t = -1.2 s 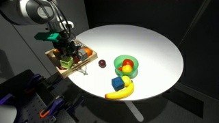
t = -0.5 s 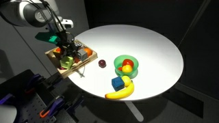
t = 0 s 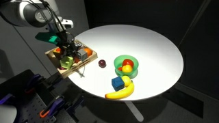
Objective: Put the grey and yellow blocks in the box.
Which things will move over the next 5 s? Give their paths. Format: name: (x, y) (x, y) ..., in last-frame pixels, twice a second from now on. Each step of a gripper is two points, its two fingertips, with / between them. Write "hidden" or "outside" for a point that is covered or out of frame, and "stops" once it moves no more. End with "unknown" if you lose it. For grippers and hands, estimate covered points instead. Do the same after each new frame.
gripper: (74, 55)/(64, 52) (73, 54)/(64, 51) (71, 50)/(62, 47) (68, 49)/(59, 45) (63, 46)/(54, 42) (58, 38)/(49, 34) (53, 26)/(43, 23) (47, 21)/(37, 17) (37, 18)/(27, 13) (28, 17)/(20, 12) (21, 17)/(16, 12)

